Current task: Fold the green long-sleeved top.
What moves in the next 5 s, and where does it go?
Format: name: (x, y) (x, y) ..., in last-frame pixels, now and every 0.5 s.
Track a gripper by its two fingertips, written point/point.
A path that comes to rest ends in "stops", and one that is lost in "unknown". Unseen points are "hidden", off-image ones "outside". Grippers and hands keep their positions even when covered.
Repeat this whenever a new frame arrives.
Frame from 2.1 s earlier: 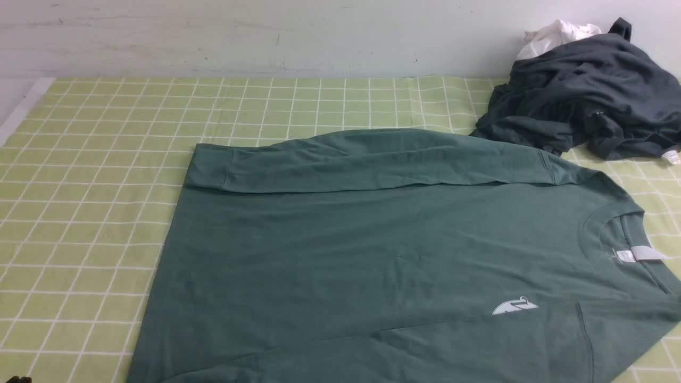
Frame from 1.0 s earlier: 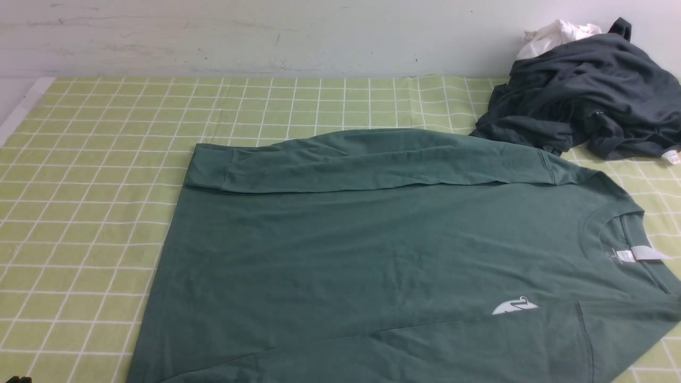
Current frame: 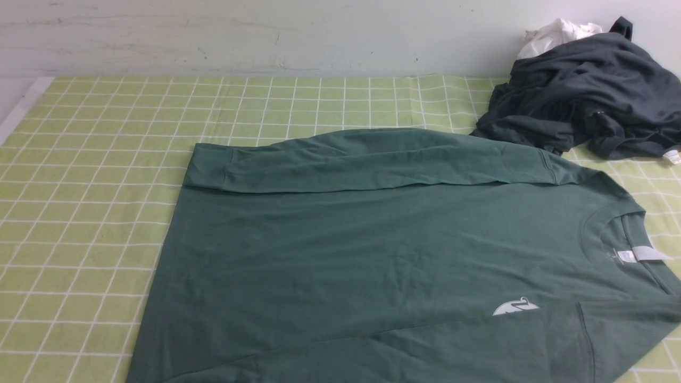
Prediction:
robot's left gripper: outside outside outside outside outside (115, 254)/(119, 254) (170, 202)/(185, 203) (174, 176)/(198, 179) (193, 176)/(203, 175) (187, 174)/(211, 173) (198, 178)/(199, 178)
robot's right gripper: outside outside (611, 344)/(612, 344) (543, 343)/(544, 342) (540, 336)/(541, 336) (540, 332)/(541, 331) stops

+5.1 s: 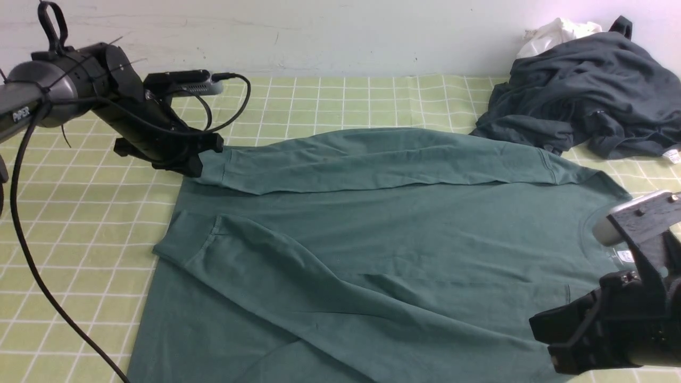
green long-sleeved top: (394, 269) (393, 272) (392, 275) (392, 277) (392, 277) (392, 277) (392, 277) (392, 277) (390, 276) (381, 265) (362, 224)
robot's left gripper: (197, 171)/(197, 171) (176, 204)/(176, 204) (148, 302)/(152, 303) outside outside outside outside outside outside outside (142, 158)/(143, 158)
robot's right gripper: (538, 326)/(538, 326) (537, 329)/(537, 329) (534, 337)/(534, 337) (533, 339)/(534, 339) (531, 338)/(531, 338) (528, 343)/(529, 343) (520, 325)/(520, 323) outside/(602, 353) (581, 365)/(578, 351) (591, 324)/(591, 323) (543, 178)/(544, 177)

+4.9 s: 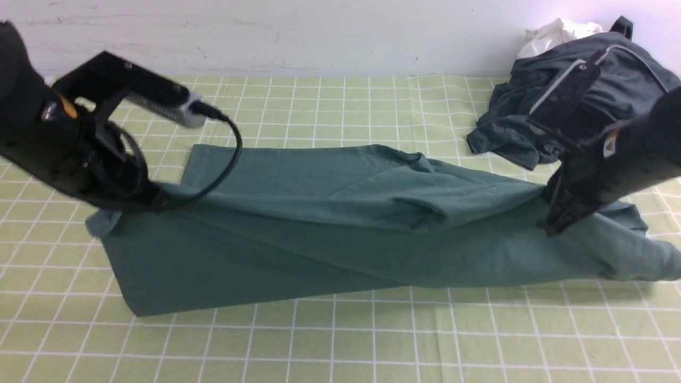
green long-sleeved top: (356, 231) (378, 209) (385, 209) (385, 209) (385, 209) (385, 209) (385, 209) (383, 209) (398, 207) (446, 205) (404, 206)
robot's left gripper: (129, 194)/(129, 194) (194, 119)/(197, 121) (184, 86)/(201, 92) (130, 26)/(130, 26) outside (0, 222)/(0, 222) (8, 221)/(8, 221) (8, 223)/(8, 223) (10, 217)/(10, 217) (10, 217)/(10, 217) (13, 209)/(13, 209)
robot's right gripper: (551, 198)/(552, 198) (514, 151)/(515, 149) (527, 132)/(540, 126) (417, 174)/(417, 174) (471, 91)/(471, 90) (609, 76)/(615, 76) (603, 208)/(644, 209) (624, 252)/(667, 259) (610, 240)/(618, 240) outside (400, 69)/(402, 69)

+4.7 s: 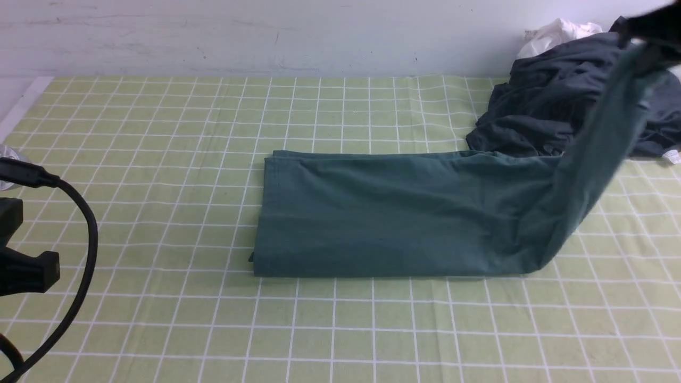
green long-sleeved top: (447, 201) (376, 210) stops
robot's left gripper: (13, 209)/(13, 209) (13, 209)/(13, 209) (13, 211)/(13, 211) outside outside outside stops
robot's right gripper: (633, 70)/(636, 70) (310, 124)/(312, 123) (287, 149)/(307, 146) (259, 201)/(262, 200) outside outside outside outside outside outside outside

